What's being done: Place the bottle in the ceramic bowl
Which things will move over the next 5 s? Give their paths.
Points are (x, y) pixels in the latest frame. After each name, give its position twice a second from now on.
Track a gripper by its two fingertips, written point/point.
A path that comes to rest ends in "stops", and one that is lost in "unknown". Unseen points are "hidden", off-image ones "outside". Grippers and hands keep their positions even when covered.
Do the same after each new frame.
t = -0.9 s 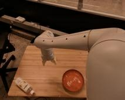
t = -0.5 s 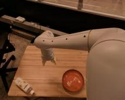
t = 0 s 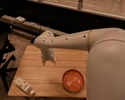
robot's right gripper: (44, 66)/(56, 65) (44, 66)/(56, 65) (44, 66)/(56, 65) (41, 68)/(53, 65) (28, 78)/(41, 72) (18, 89)/(31, 80) (17, 95)/(28, 84) (19, 91)/(30, 81) (19, 92)/(30, 82) (19, 94)/(29, 83) (23, 91)/(27, 86)

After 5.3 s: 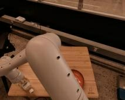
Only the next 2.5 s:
small clear bottle with white cap and label: (25, 84) (35, 75) (50, 72) (60, 72) (68, 74) (72, 75)
robot's right gripper: (24, 86)/(25, 86) (34, 76)/(35, 75) (51, 71)/(51, 71) (63, 71)/(64, 71) (66, 75)/(73, 74) (66, 77)/(80, 75)

